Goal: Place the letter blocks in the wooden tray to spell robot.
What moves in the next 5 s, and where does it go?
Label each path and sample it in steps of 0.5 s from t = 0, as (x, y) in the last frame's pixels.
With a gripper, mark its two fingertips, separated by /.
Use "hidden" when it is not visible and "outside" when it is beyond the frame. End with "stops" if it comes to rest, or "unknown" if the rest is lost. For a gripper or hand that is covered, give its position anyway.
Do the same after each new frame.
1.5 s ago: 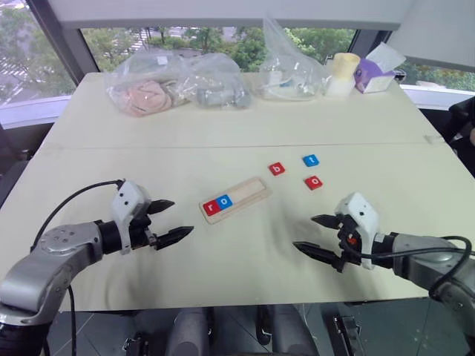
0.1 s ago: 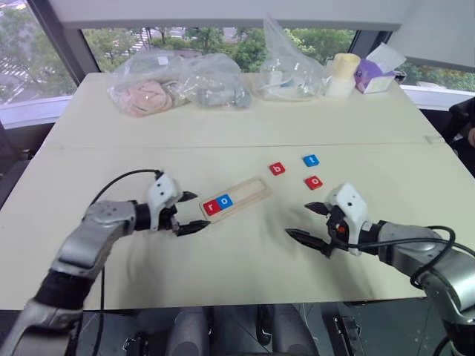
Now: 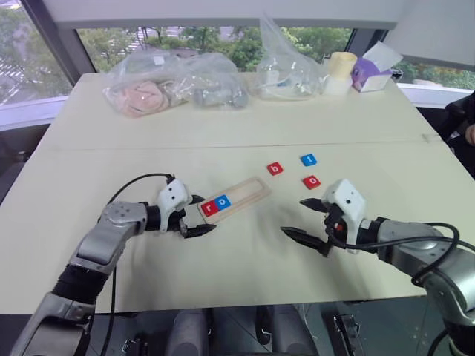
wooden tray: (235, 200) (238, 211) (241, 221) (240, 225) stops
red letter r block: (209, 208) (214, 213) (219, 217) (218, 219) (215, 222) stops
blue letter o block: (222, 202) (227, 210) (232, 218) (233, 221) stops
red letter b block: (276, 169) (276, 169) (276, 169) (275, 169) (272, 170) (272, 170) (272, 170) (319, 188) (316, 214) (318, 220) (318, 220)
left gripper: (206, 199)/(217, 225) (211, 202)/(215, 229) (216, 206)/(213, 233) (214, 207)/(210, 235) (206, 211)/(206, 240) (191, 198)/(200, 224) (177, 184)/(194, 208) (195, 191)/(209, 217) (199, 192)/(211, 217) (195, 202)/(207, 229) (203, 214)/(206, 251)
right gripper: (299, 202)/(280, 228) (304, 206)/(284, 232) (308, 211)/(288, 236) (312, 203)/(290, 225) (312, 176)/(287, 192) (294, 167)/(277, 181) (276, 159)/(266, 169) (325, 183)/(312, 191) (324, 212)/(308, 217) (329, 210)/(295, 208) (329, 216)/(316, 245)

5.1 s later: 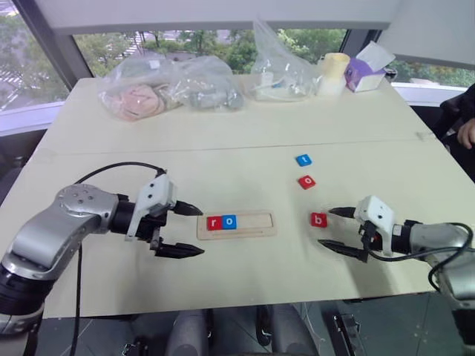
red letter b block: (318, 220) (293, 214) (269, 209) (253, 210) (245, 222) stops
red letter o block: (307, 182) (307, 182) (307, 182) (307, 182) (305, 182) (305, 182) hidden (305, 183) (318, 195) (318, 219) (314, 229)
left gripper: (203, 214)/(205, 251) (196, 214)/(199, 250) (189, 215)/(193, 249) (184, 218)/(191, 250) (186, 217)/(195, 249) (188, 213)/(198, 244) (192, 198)/(204, 228) (196, 178)/(210, 207) (197, 181)/(211, 210) (201, 186)/(212, 215) (200, 199)/(207, 231)
right gripper: (328, 211)/(318, 240) (300, 206)/(293, 230) (272, 200)/(269, 220) (254, 202)/(254, 219) (245, 210)/(246, 232) (249, 187)/(246, 217) (285, 164)/(269, 186) (315, 175)/(295, 183) (322, 188)/(308, 194) (326, 210)/(299, 213) (333, 209)/(311, 226)

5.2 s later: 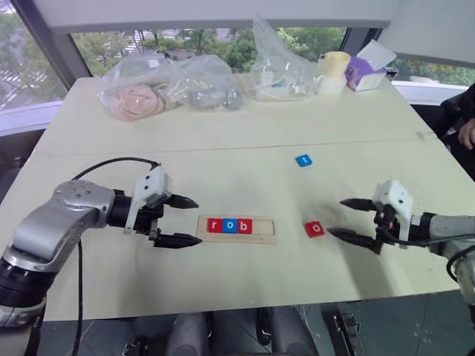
red letter r block: (215, 225) (215, 225) (215, 225) (215, 225) (215, 225) (215, 225) (215, 220) (218, 217) stops
red letter o block: (315, 229) (315, 229) (307, 226) (269, 215) (264, 225) (258, 225) (259, 227) (259, 231) stops
blue letter t block: (304, 161) (304, 161) (304, 161) (304, 161) (304, 161) (304, 161) (304, 161) (304, 161) (307, 162) (307, 162) (315, 161)
left gripper: (199, 206)/(203, 240) (200, 210)/(205, 244) (199, 209)/(205, 243) (203, 213)/(206, 247) (208, 215)/(214, 249) (209, 213)/(217, 246) (209, 213)/(217, 245) (208, 212)/(217, 245) (207, 212)/(216, 244) (201, 178)/(215, 207) (199, 175)/(214, 203)
right gripper: (339, 202)/(327, 230) (318, 212)/(315, 245) (310, 219)/(310, 236) (272, 208)/(270, 224) (267, 217)/(265, 234) (261, 217)/(260, 234) (259, 211)/(256, 237) (267, 201)/(260, 229) (267, 194)/(258, 222) (316, 151)/(295, 157) (321, 151)/(304, 158)

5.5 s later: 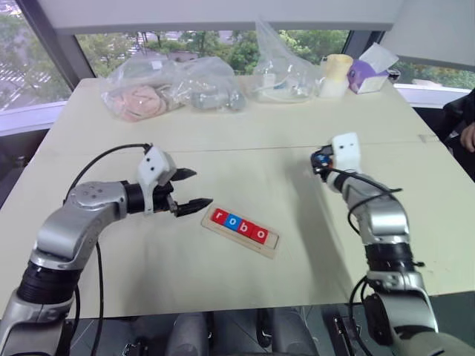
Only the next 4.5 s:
blue letter t block: (322, 159) (323, 208) (319, 224) (317, 225) (316, 226) (289, 233) (279, 237) (272, 238) stops
left gripper: (197, 173)/(213, 200) (209, 181)/(221, 210) (208, 188)/(216, 219) (208, 197)/(213, 232) (210, 207)/(211, 245) (207, 208)/(208, 244) (209, 208)/(210, 243) (209, 209)/(211, 245) (208, 210)/(212, 245) (205, 208)/(209, 242)
right gripper: (325, 152)/(312, 159) (329, 204)/(314, 209) (339, 174)/(311, 185) (331, 188)/(311, 202) (318, 219)/(310, 234) (290, 225)/(285, 241) (282, 229)/(273, 245) (277, 230)/(266, 245) (273, 217)/(260, 246) (295, 220)/(281, 251)

